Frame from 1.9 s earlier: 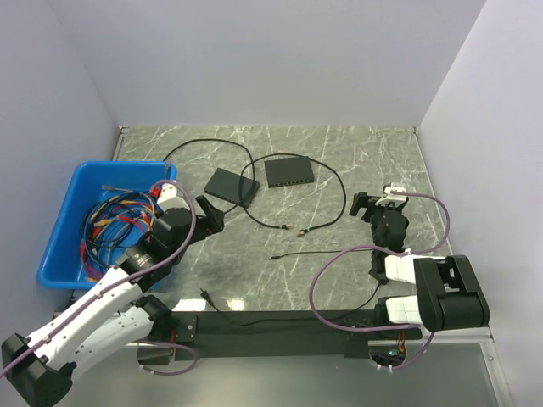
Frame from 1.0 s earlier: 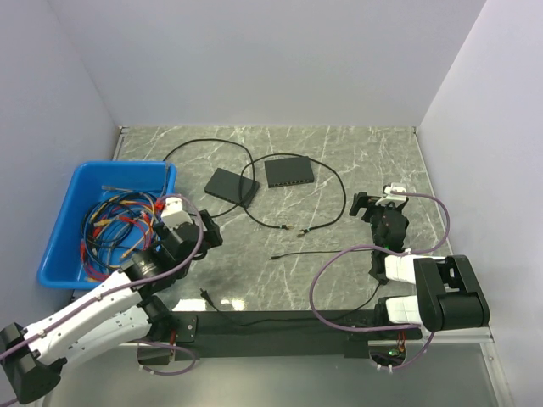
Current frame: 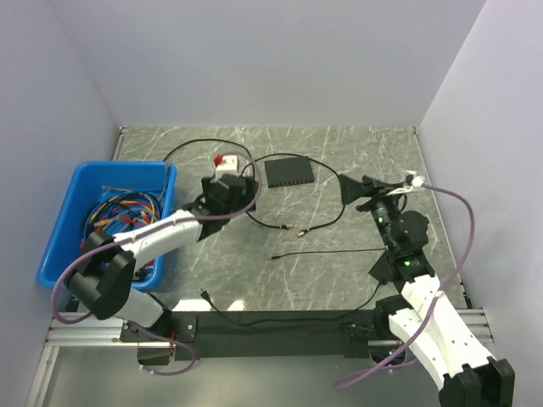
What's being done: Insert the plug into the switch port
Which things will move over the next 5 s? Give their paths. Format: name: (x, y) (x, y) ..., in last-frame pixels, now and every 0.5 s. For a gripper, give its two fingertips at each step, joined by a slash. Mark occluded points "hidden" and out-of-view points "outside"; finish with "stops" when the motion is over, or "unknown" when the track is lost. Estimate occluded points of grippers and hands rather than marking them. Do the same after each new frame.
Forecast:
short black ethernet cable: (293, 192) (291, 189) (289, 186) (286, 182) (281, 177) (276, 173) (272, 169) (270, 171) stops
long black ethernet cable: (216, 173) (216, 173) (216, 173) (216, 173) (227, 177) (238, 181) (247, 185) (244, 186) stops
robot's left gripper: (221, 197)/(250, 197) (221, 168)/(245, 166) (229, 175)/(246, 175) (236, 165)/(236, 165) (266, 135)/(266, 135) (305, 131)/(305, 131) (280, 146)/(302, 168) (246, 183)/(269, 196) (205, 203)/(231, 199) (174, 209)/(198, 197) (175, 212)/(199, 200)
robot's right gripper: (340, 174)/(361, 176) (329, 191)/(349, 195) (326, 196)/(347, 199) (324, 198)/(344, 202) (324, 197)/(344, 199) (339, 204)/(359, 207) (338, 208)/(358, 212) (322, 208)/(342, 212) (264, 218)/(284, 210) (222, 232)/(241, 220) (215, 245)/(233, 231)

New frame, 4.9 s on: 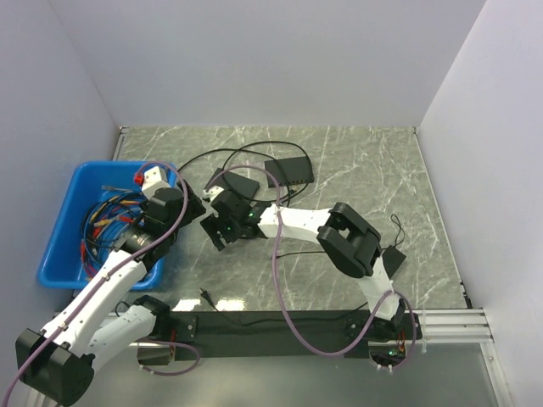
long black ethernet cable: (240, 188) (241, 190) (244, 193) (249, 197) (249, 200) (250, 201) (250, 203) (250, 205) stops
robot's left gripper: (174, 212)/(198, 200) (175, 213)/(199, 201) (180, 211)/(203, 200) (207, 219)/(226, 214) (219, 210)/(235, 206) (227, 211)/(239, 208) (241, 210)/(242, 210) (245, 211)/(245, 211) (246, 216)/(246, 217) stops
robot's right gripper: (215, 244)/(233, 230) (226, 238)/(230, 235) (235, 239)/(235, 239) (239, 223)/(239, 223) (244, 228)/(244, 228) (245, 228)/(245, 228) (245, 230)/(247, 229) (260, 210)/(266, 206) (259, 225)/(257, 220) (249, 231)/(247, 226) (244, 231)/(244, 228)

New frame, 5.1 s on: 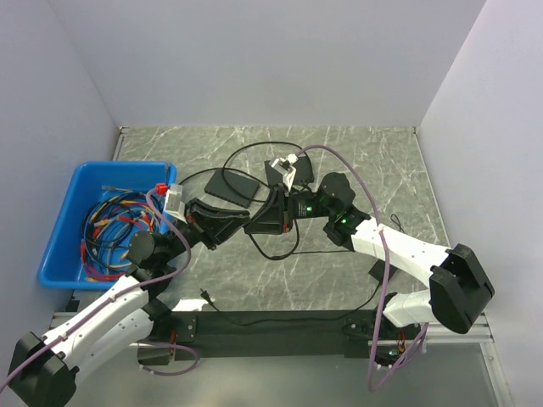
black network switch: (232, 187) (232, 187) (232, 187) (232, 187) (232, 187) (232, 187) (232, 187) (231, 191) (231, 220) (231, 244) (231, 250)
short black ethernet cable: (267, 172) (267, 172) (267, 172) (267, 172) (267, 172) (267, 172) (267, 172) (270, 174) (276, 182) (282, 192) (286, 194)
long black ethernet cable: (249, 208) (249, 207) (252, 206) (254, 205) (255, 203) (255, 203) (256, 205) (262, 209) (271, 217) (272, 230) (268, 238)
robot's left gripper: (249, 215)/(249, 216) (247, 212)/(247, 213) (245, 204)/(252, 214) (210, 200)/(231, 194) (200, 178)/(219, 166) (212, 157)/(225, 149) (222, 162)/(231, 156) (228, 171)/(239, 167) (223, 196)/(237, 192) (215, 233)/(232, 224) (205, 226)/(227, 215)
robot's right gripper: (244, 230)/(244, 228) (243, 228)/(243, 226) (243, 225)/(243, 224) (261, 205)/(263, 205) (253, 202)/(255, 203) (255, 205)/(256, 205) (256, 205)/(258, 206) (265, 214)/(267, 215) (280, 225)/(281, 225) (276, 249)/(278, 248) (266, 275)/(268, 274)

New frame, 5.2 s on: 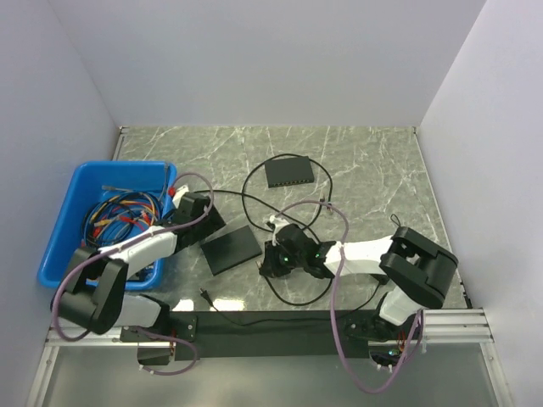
robot's left gripper: (203, 234)/(223, 222) (211, 234)/(230, 224) (207, 228)/(229, 220) (215, 228)/(234, 222) (218, 230)/(235, 225) (217, 232)/(235, 227) (220, 231)/(236, 226) (220, 231)/(237, 227) (219, 232)/(235, 228) (224, 230)/(231, 228) (227, 229)/(232, 228)
robot's right gripper: (261, 272)/(263, 271) (251, 252)/(253, 251) (259, 259)/(261, 258) (255, 273)/(258, 271) (252, 271)/(255, 269) (252, 272)/(254, 270) (248, 271)/(250, 269) (247, 271)/(249, 269) (246, 270)/(248, 268) stops

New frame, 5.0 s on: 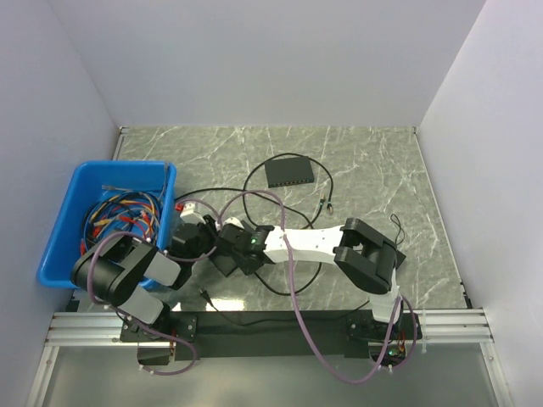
black network switch: (232, 248) (230, 244) (227, 239) (227, 237) (228, 236) (228, 235) (226, 231) (223, 230) (220, 236) (213, 241) (212, 242)
long black ethernet cable: (260, 233) (257, 232) (254, 231) (253, 230) (253, 229) (253, 228) (254, 226) (257, 221) (260, 216) stops
robot's left gripper: (227, 229)/(232, 228) (235, 223)/(235, 223) (239, 223)/(239, 223) (237, 220)/(237, 220) (238, 220)/(238, 220) (232, 220)/(238, 218) (211, 214)/(223, 208) (217, 215)/(227, 210) (208, 232)/(219, 225) (194, 236)/(208, 229) (196, 222)/(211, 216)
robot's right gripper: (249, 267)/(251, 265) (243, 265)/(245, 263) (239, 259)/(242, 257) (236, 253)/(238, 252) (232, 250)/(249, 243) (244, 247)/(262, 241) (247, 242)/(264, 238) (243, 237)/(261, 232) (241, 234)/(258, 226) (227, 229)/(243, 221) (227, 215)/(245, 207)

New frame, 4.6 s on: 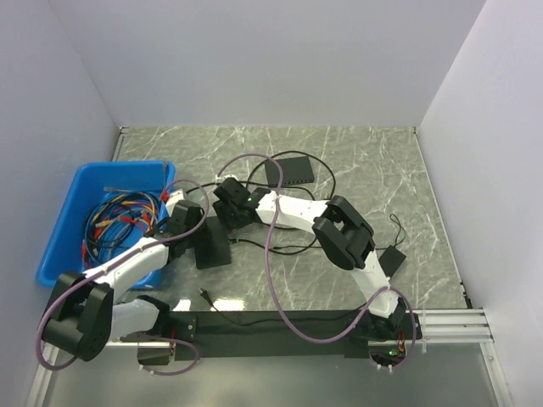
short black ethernet cable: (290, 190) (290, 190) (290, 190) (290, 190) (290, 190) (290, 191) (305, 180) (315, 173) (305, 194) (302, 201) (302, 203)
robot's left gripper: (193, 237)/(207, 231) (196, 221)/(211, 215) (198, 221)/(212, 215) (199, 227)/(213, 221) (199, 227)/(213, 222) (199, 227)/(213, 222) (213, 221)/(227, 219) (271, 235)/(285, 242) (306, 240)/(320, 251) (324, 246)/(340, 259) (330, 240)/(335, 243)
robot's right gripper: (227, 230)/(243, 222) (235, 199)/(254, 192) (321, 173)/(338, 176) (329, 186)/(339, 188) (333, 186)/(338, 187) (334, 191)/(334, 191) (339, 186)/(339, 186) (364, 180)/(364, 180) (350, 207)/(350, 207) (347, 211)/(347, 211) (346, 213)/(346, 213)

